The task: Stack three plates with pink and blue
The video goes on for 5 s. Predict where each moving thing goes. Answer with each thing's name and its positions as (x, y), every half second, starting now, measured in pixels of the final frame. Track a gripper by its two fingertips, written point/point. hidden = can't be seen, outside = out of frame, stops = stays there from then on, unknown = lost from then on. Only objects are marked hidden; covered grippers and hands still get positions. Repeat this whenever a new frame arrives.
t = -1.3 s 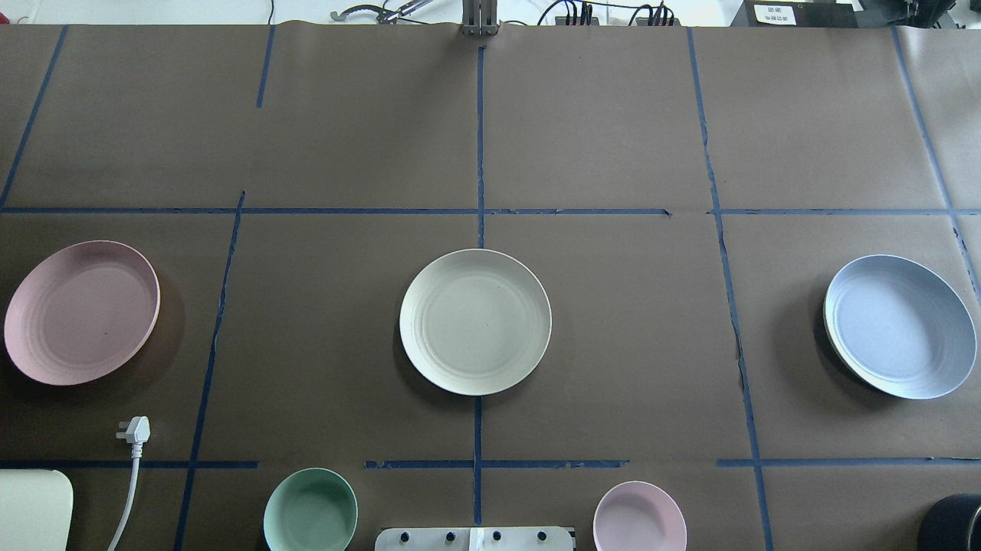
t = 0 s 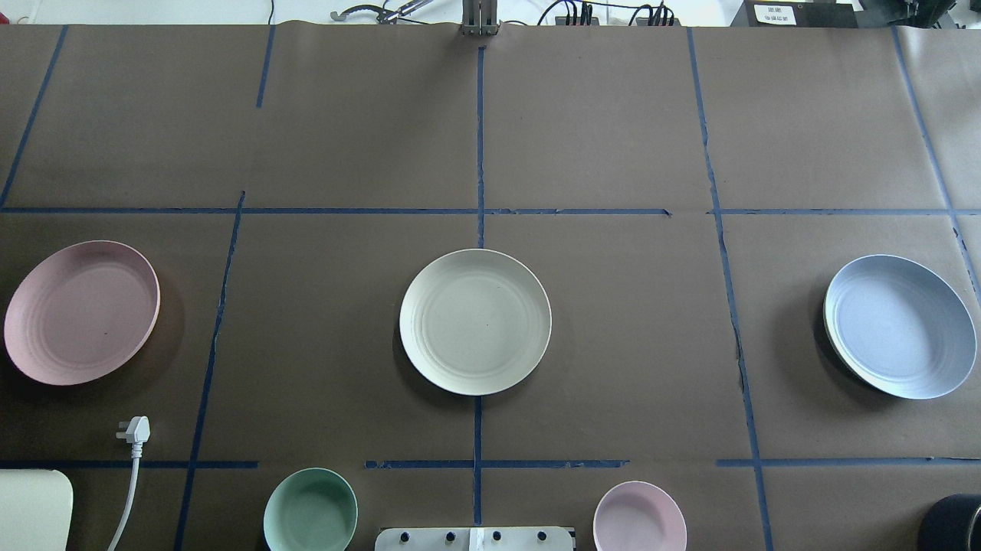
pink plate: (81, 312) (81, 312) (81, 312) (81, 312) (142, 281) (209, 247) (359, 243) (441, 291) (475, 321) stops
robot's left gripper: outside outside outside/(20, 302) outside/(30, 307) (27, 315)/(32, 315) (105, 264)/(107, 263) (284, 247)/(286, 247) (384, 294)/(387, 293) (379, 310)/(410, 306) (262, 250)/(310, 248) (76, 217)/(123, 230)

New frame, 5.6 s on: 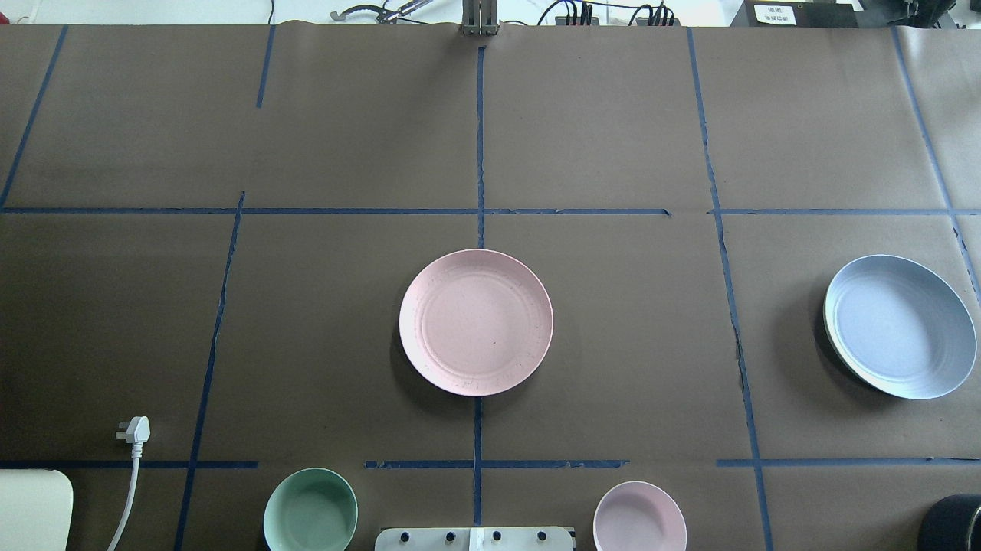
blue plate: (900, 326) (900, 326) (900, 326) (900, 326) (892, 326) (858, 309) (774, 275) (617, 268) (554, 291) (492, 314) (477, 320)
robot's right gripper: outside outside (935, 306)/(979, 308) (918, 319)/(951, 319) (930, 320)/(933, 320) (914, 318)/(916, 318) (829, 277)/(831, 278) (653, 276)/(655, 277) (556, 306)/(559, 307) (542, 317)/(556, 321) (590, 259)/(644, 270)

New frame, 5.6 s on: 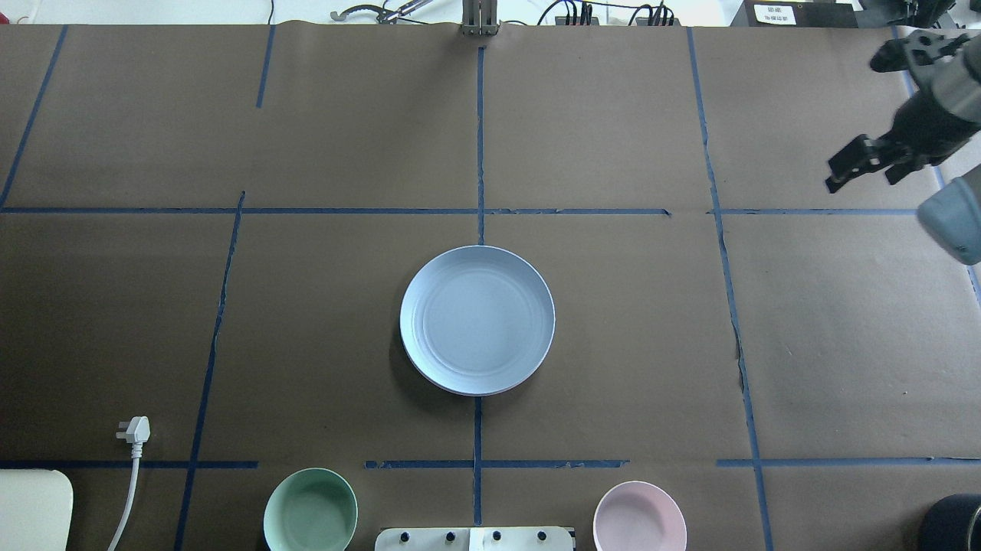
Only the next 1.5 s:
robot's right gripper: (818, 194)/(871, 186) outside outside outside

